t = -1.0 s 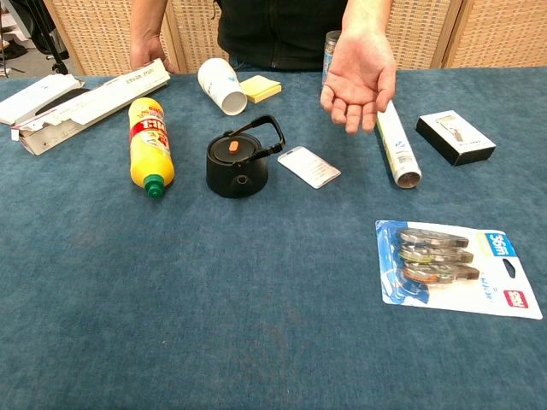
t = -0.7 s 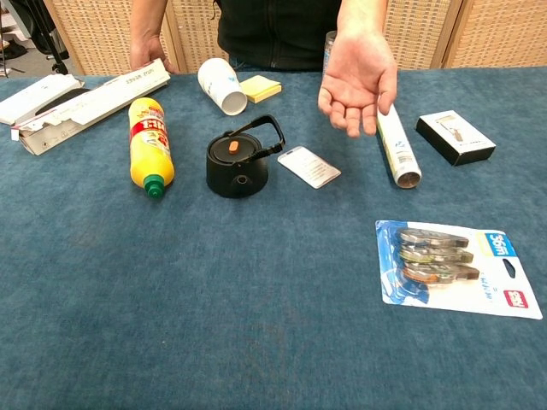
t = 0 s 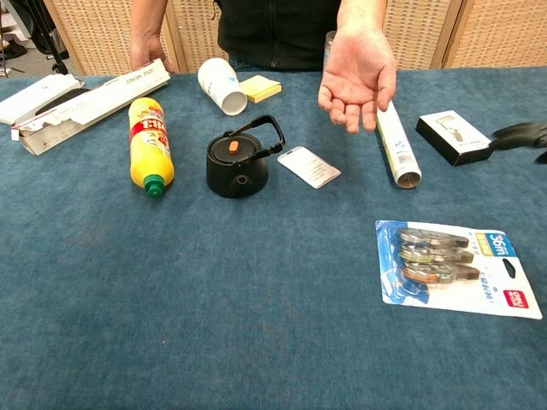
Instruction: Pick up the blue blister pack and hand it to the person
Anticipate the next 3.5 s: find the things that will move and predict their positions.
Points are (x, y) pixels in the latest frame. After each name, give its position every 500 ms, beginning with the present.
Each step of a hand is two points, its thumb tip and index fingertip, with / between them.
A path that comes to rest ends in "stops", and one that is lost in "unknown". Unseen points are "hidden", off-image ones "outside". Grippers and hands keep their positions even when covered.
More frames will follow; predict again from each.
blue and white blister pack: (452, 267) (452, 267) (452, 267) (455, 251) (466, 135) (429, 47) (377, 50) (373, 57)
black and white robot hand: (536, 161)/(490, 145) (462, 293)/(398, 181) (428, 296)/(383, 220) (434, 273)/(402, 208) (446, 151)/(424, 81) (403, 65)/(386, 0) (345, 71)/(336, 9) (340, 79)/(341, 21)
human hand on the right: (382, 109)/(370, 129) (378, 108)/(365, 128) (373, 104)/(360, 124) (374, 103)/(361, 123) (380, 101)/(367, 121) (389, 92)/(374, 115) (390, 83)/(375, 106) (389, 78)/(373, 101)

